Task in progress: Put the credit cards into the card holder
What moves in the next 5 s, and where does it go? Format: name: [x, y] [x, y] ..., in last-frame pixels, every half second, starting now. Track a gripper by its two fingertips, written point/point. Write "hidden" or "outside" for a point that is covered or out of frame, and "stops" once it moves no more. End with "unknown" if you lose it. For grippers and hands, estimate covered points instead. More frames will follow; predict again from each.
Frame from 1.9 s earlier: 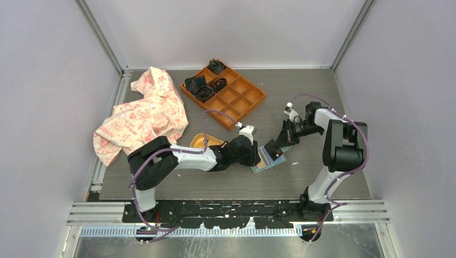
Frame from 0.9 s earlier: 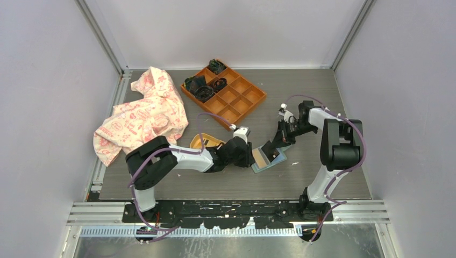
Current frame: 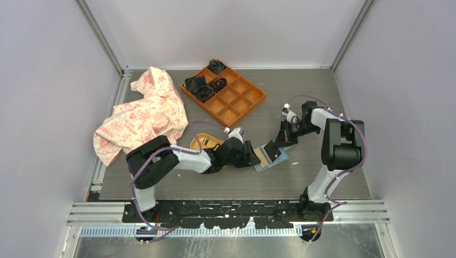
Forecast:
green card holder: [270, 156] [266, 151] [264, 148] [264, 148] [262, 148] [253, 149] stops
black credit card: [272, 150] [269, 146] [268, 144] [269, 145] [267, 146] [257, 147] [257, 142] [256, 145] [256, 136] [255, 124] [252, 125]
yellow oval tray: [210, 148] [208, 147] [207, 147] [207, 147] [206, 147] [202, 145] stops
robot's left gripper: [251, 161]/[259, 160] [247, 151]/[254, 149] [244, 149]/[250, 149] [250, 147]/[256, 147] [242, 152]/[249, 152] [233, 153]/[241, 153] [233, 154]/[242, 154] [234, 151]/[242, 150] [230, 150]/[238, 150] [248, 139]/[254, 140] [255, 135]/[257, 136]
robot's right gripper: [272, 147]/[272, 147] [268, 141]/[268, 141] [271, 141]/[271, 141] [270, 142]/[270, 142] [270, 144]/[270, 144] [261, 143]/[261, 143] [259, 139]/[259, 139] [257, 143]/[257, 143] [257, 135]/[257, 135] [257, 120]/[257, 120] [254, 122]/[254, 122]

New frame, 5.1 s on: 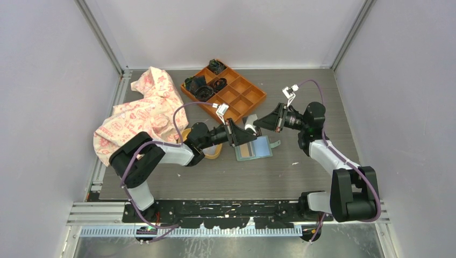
black credit card: [252, 125] [252, 135] [253, 142] [255, 144] [258, 145] [260, 145] [267, 140] [265, 137] [261, 139] stops
robot's left gripper: [256, 136]/[256, 136] [254, 148]/[254, 148] [254, 153]/[254, 153] [256, 153]/[256, 153] [259, 155]/[259, 155] [257, 153]/[259, 156] [237, 144]/[243, 152] [235, 149]/[241, 154] [231, 152]/[240, 154] stops
robot's right gripper: [254, 123]/[254, 123] [257, 131]/[258, 128] [260, 141]/[259, 138] [261, 141]/[260, 138] [262, 140]/[262, 137] [262, 138]/[262, 138] [270, 133]/[270, 133] [269, 133]/[269, 133] [265, 134]/[265, 134] stops

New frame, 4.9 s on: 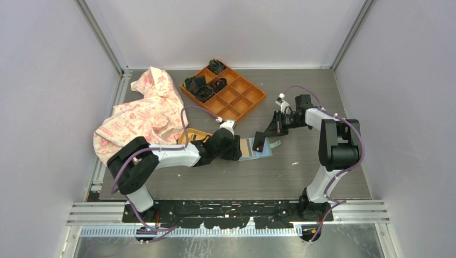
black credit card: [259, 141] [259, 142] [259, 143] [258, 145] [259, 144] [258, 145] [256, 148] [252, 149] [250, 149] [245, 148] [243, 148]
robot's left gripper: [232, 152]/[241, 153] [231, 151]/[240, 153] [231, 152]/[240, 154] [231, 152]/[239, 154] [231, 152]/[239, 154] [231, 152]/[239, 154] [230, 152]/[239, 154] [230, 151]/[238, 153] [232, 152]/[239, 153] [232, 151]/[239, 152] [246, 142]/[252, 144]
robot's right gripper: [263, 135]/[263, 135] [263, 136]/[263, 136] [264, 136]/[264, 136] [262, 139]/[262, 139] [263, 137]/[263, 137] [262, 139]/[262, 139] [261, 141]/[261, 141] [256, 143]/[256, 143] [254, 143]/[254, 143] [249, 142]/[249, 142] [247, 142]/[247, 142]

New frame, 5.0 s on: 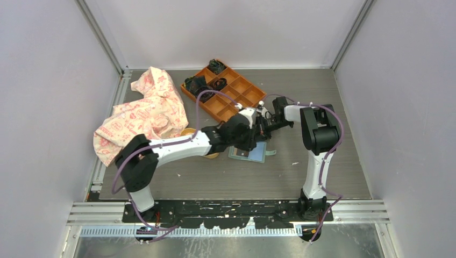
robot's left gripper: [250, 143]/[255, 145] [252, 151]/[256, 153] [245, 145]/[251, 146] [242, 144]/[248, 146] [226, 135]/[230, 136] [225, 138]/[228, 139] [227, 142]/[231, 143] [235, 144]/[239, 144] [235, 146]/[240, 146] [234, 147]/[241, 146] [239, 147]/[244, 145]
robot's right gripper: [247, 142]/[247, 142] [247, 142]/[247, 142] [247, 141]/[249, 143] [254, 135]/[255, 135] [250, 143]/[250, 143] [246, 146]/[246, 146] [254, 139]/[254, 139] [258, 146]/[258, 146] [264, 150]/[264, 150] [259, 146]/[260, 146] [259, 150]/[259, 150]

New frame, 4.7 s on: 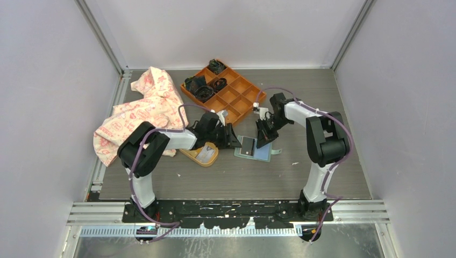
green card holder: [253, 148] [258, 148] [264, 148] [265, 148] [265, 148] [263, 147] [260, 145] stops
robot's left gripper: [235, 147]/[241, 146] [244, 145]/[248, 144] [260, 145]/[264, 145] [266, 151]/[270, 151] [267, 152]/[269, 151] [268, 148]/[271, 148] [264, 143]/[267, 143] [253, 137]/[257, 138] [250, 139]/[252, 140] stops
robot's right gripper: [258, 147]/[258, 147] [259, 150]/[259, 150] [270, 144]/[270, 144] [282, 139]/[288, 139] [282, 148]/[284, 148] [276, 140]/[276, 140] [266, 130]/[266, 130] [266, 132]/[266, 132] [263, 131]/[263, 131] [257, 141]/[260, 139] [259, 135]/[263, 130]

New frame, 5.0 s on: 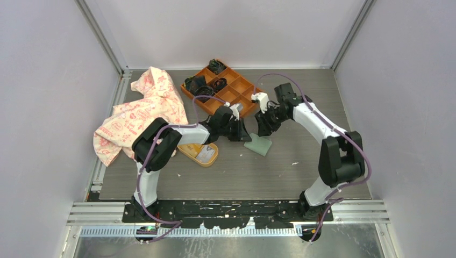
robot's right gripper: [259, 135]/[263, 130] [261, 132]/[265, 123] [264, 133]/[266, 127] [265, 132]/[266, 129] [264, 132]/[265, 131] [264, 131]/[264, 130] [264, 132]/[265, 131] [264, 131]/[264, 131] [263, 137]/[263, 137] [262, 144]/[262, 144] [262, 145]/[262, 145]

